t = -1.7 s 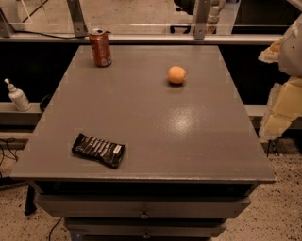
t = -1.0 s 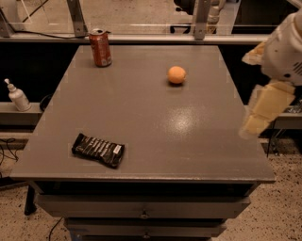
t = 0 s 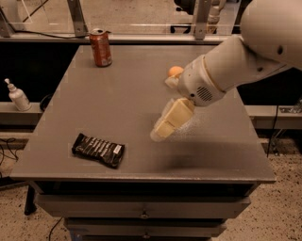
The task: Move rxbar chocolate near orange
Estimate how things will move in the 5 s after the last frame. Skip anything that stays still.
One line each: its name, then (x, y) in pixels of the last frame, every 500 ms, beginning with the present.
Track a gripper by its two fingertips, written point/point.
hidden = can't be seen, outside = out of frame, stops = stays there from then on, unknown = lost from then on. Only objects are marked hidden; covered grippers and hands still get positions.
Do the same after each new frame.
black rxbar chocolate bar: (98, 150) (98, 150) (98, 150) (98, 150) (98, 150) (98, 150) (98, 150) (98, 150) (101, 147) (102, 148) (107, 148)
robot gripper with yellow fingers: (154, 137)/(166, 82) (147, 144)/(161, 92) (143, 150)/(159, 100) (135, 157)/(153, 106) (117, 165)/(140, 113) (98, 173)/(126, 116) (87, 174)/(115, 120) (83, 165)/(105, 127) (92, 149)/(99, 135) (93, 149)/(98, 138) (101, 143)/(104, 136)

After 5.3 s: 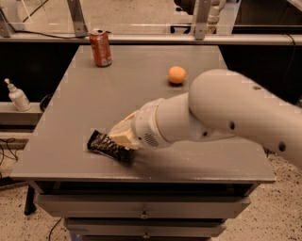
black rxbar chocolate bar: (112, 148) (112, 148) (112, 148) (112, 148) (112, 148) (112, 148) (112, 148) (112, 148) (117, 143) (125, 137) (139, 128)
robot gripper with yellow fingers: (109, 137)/(109, 134) (132, 110)/(133, 107) (140, 100)/(141, 98) (119, 119)/(124, 111) (98, 141)/(114, 117) (91, 167)/(125, 116) (95, 177)/(131, 119) (103, 163)/(130, 122) (113, 147)/(123, 130) (120, 140)/(129, 126) (133, 128)/(137, 122)

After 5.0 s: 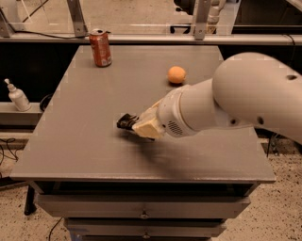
black rxbar chocolate bar: (139, 128) (178, 130) (192, 131) (192, 131) (192, 131) (192, 131) (192, 131) (192, 131) (192, 131) (192, 131) (194, 129)
robot gripper with yellow fingers: (133, 128)/(137, 122) (171, 100)/(173, 97) (182, 93)/(183, 90) (181, 100)/(182, 98) (179, 117)/(180, 114) (180, 129)/(185, 113) (180, 150)/(199, 96) (183, 157)/(206, 93) (181, 159)/(203, 97) (180, 150)/(196, 111) (184, 139)/(194, 116)

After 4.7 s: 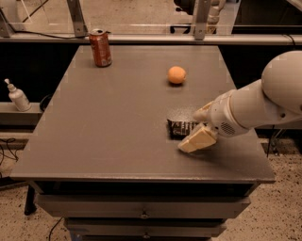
black rxbar chocolate bar: (192, 131) (195, 128) (197, 125) (199, 117) (204, 97) (209, 78) (209, 76) (206, 78) (202, 83) (199, 89) (199, 92)
robot gripper with yellow fingers: (180, 147)/(193, 115) (187, 135)/(195, 117) (189, 127)/(194, 118) (191, 117)/(193, 113) (197, 96)/(199, 93) (204, 76)/(205, 73) (204, 73)/(205, 71) (200, 76)/(202, 73) (197, 81)/(198, 78) (193, 91)/(198, 78) (194, 103)/(207, 64)

